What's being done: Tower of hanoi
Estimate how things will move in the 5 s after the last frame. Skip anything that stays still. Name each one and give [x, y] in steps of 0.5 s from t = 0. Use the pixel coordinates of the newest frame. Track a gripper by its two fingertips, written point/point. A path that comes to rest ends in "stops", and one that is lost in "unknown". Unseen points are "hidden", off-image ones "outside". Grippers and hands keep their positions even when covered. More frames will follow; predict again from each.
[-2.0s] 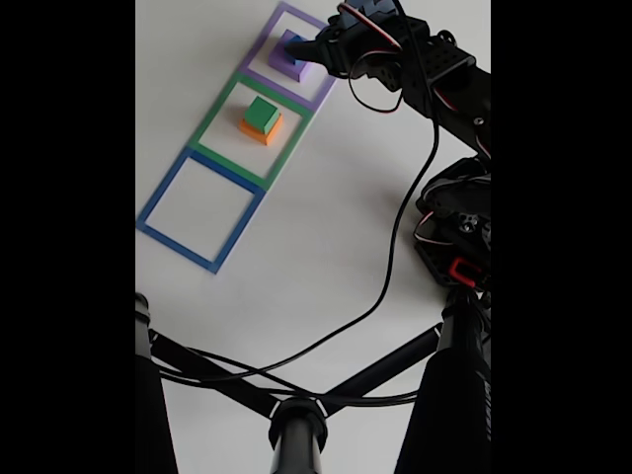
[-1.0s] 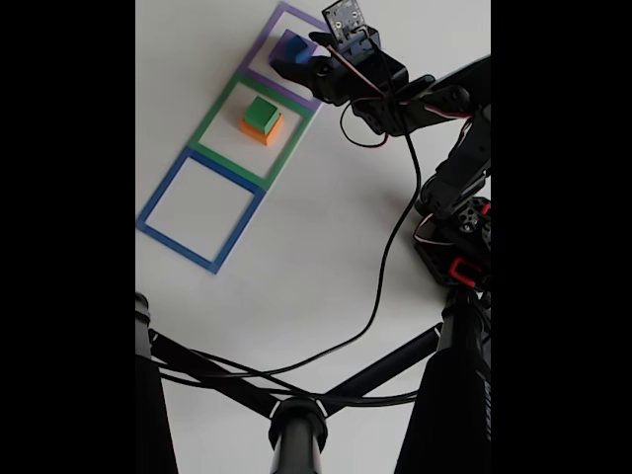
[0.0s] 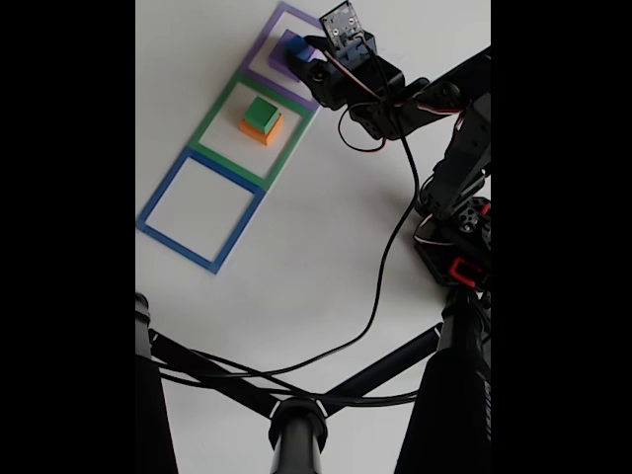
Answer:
small blue cube: [299, 48] [300, 48] [308, 37] [323, 49] [287, 59] [278, 72] [269, 84] [260, 97] [262, 100] [261, 106] [261, 107]
black robot gripper: [285, 54]/[304, 39] [287, 54]/[304, 39] [295, 43]/[313, 29] [310, 58]/[325, 41] [275, 72]/[289, 53] [266, 83]/[280, 64] [256, 93]/[271, 74] [247, 104]/[262, 84] [249, 108]/[264, 87] [245, 115]/[263, 93] [240, 122]/[262, 92]

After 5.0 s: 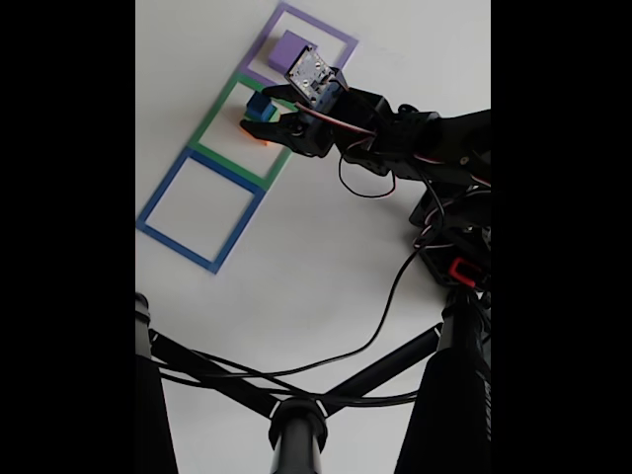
black robot gripper: [240, 122]/[262, 92] [294, 58]/[313, 34] [337, 13]/[359, 0] [349, 7]/[385, 0] [309, 40]/[363, 5] [289, 65]/[344, 27] [278, 74]/[329, 35] [272, 73]/[323, 33] [272, 78]/[322, 39] [272, 77]/[319, 41] [276, 69]/[316, 41]

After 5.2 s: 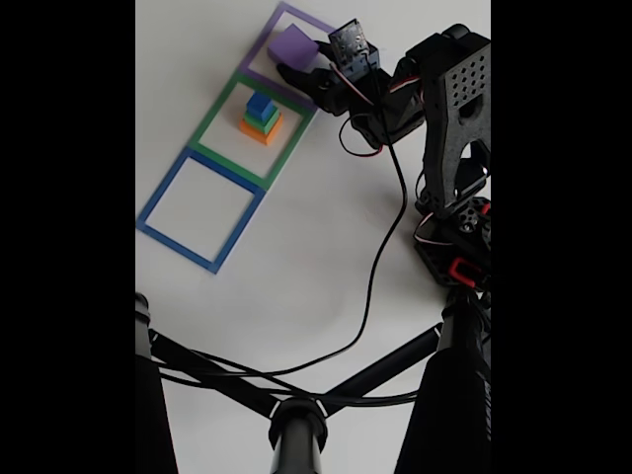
large purple block: [293, 50] [291, 43] [295, 12] [309, 13] [275, 66] [241, 119] [211, 186] [199, 204] stops
black robot gripper: [278, 66]/[314, 41] [275, 60]/[311, 34] [278, 29]/[315, 5] [298, 29]/[330, 8] [269, 91]/[298, 49] [239, 152]/[266, 90] [210, 211]/[224, 159] [199, 228]/[206, 181] [196, 223]/[205, 178] [196, 225]/[205, 178] [195, 230]/[203, 178]

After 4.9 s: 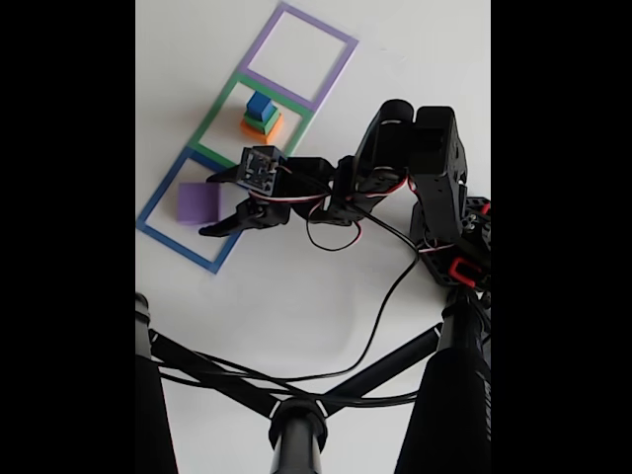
black robot gripper: [199, 232]/[206, 181] [182, 221]/[190, 165] [252, 127]/[264, 90] [312, 76]/[330, 43] [285, 84]/[312, 47] [246, 104]/[278, 63] [240, 113]/[271, 72] [237, 120]/[265, 82] [238, 118]/[263, 85] [244, 112]/[262, 87] [247, 110]/[261, 90]

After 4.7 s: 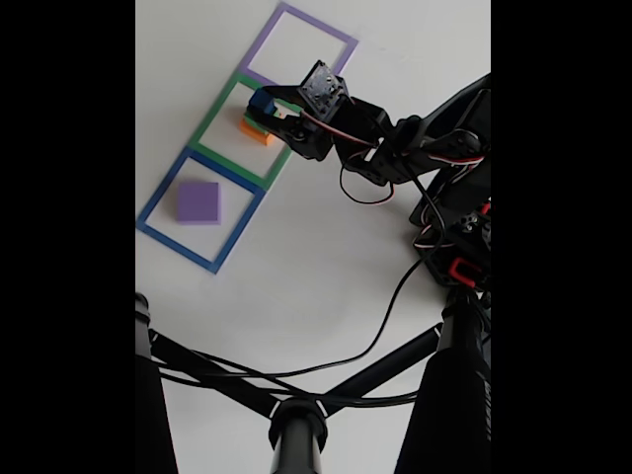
small blue cube: [263, 103] [262, 105] [274, 97] [283, 103] [273, 146] [221, 179] [202, 194] [202, 198] stops
black robot gripper: [248, 109]/[263, 88] [246, 111]/[261, 91] [260, 107]/[274, 85] [270, 118]/[283, 91] [260, 166]/[271, 132] [211, 193]/[217, 164] [192, 207]/[195, 181] [191, 211]/[194, 185] [187, 216]/[192, 180] [186, 200]/[194, 156] [224, 157]/[234, 117]

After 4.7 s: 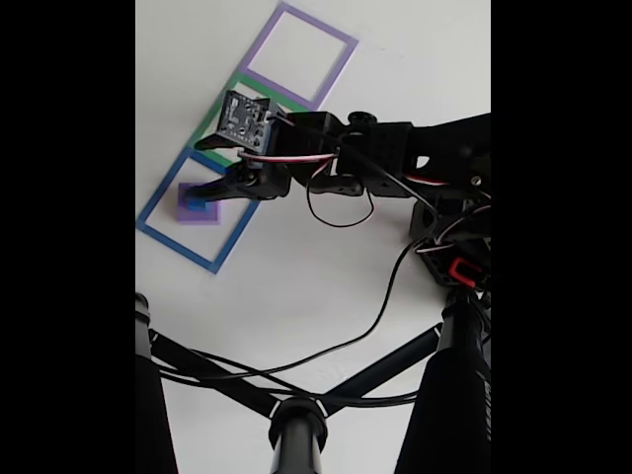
green cube: [262, 116] [262, 116] [262, 116] [262, 116] [262, 116] [262, 116] [262, 116] [262, 115] [264, 111] [263, 110] [280, 88]
black robot gripper: [186, 194]/[195, 146] [250, 132]/[260, 98] [314, 70]/[326, 49] [289, 93]/[309, 61] [264, 117]/[291, 73] [241, 137]/[275, 84] [242, 142]/[275, 91] [241, 133]/[270, 90] [247, 121]/[268, 93] [246, 117]/[265, 94] [262, 96]/[282, 72]

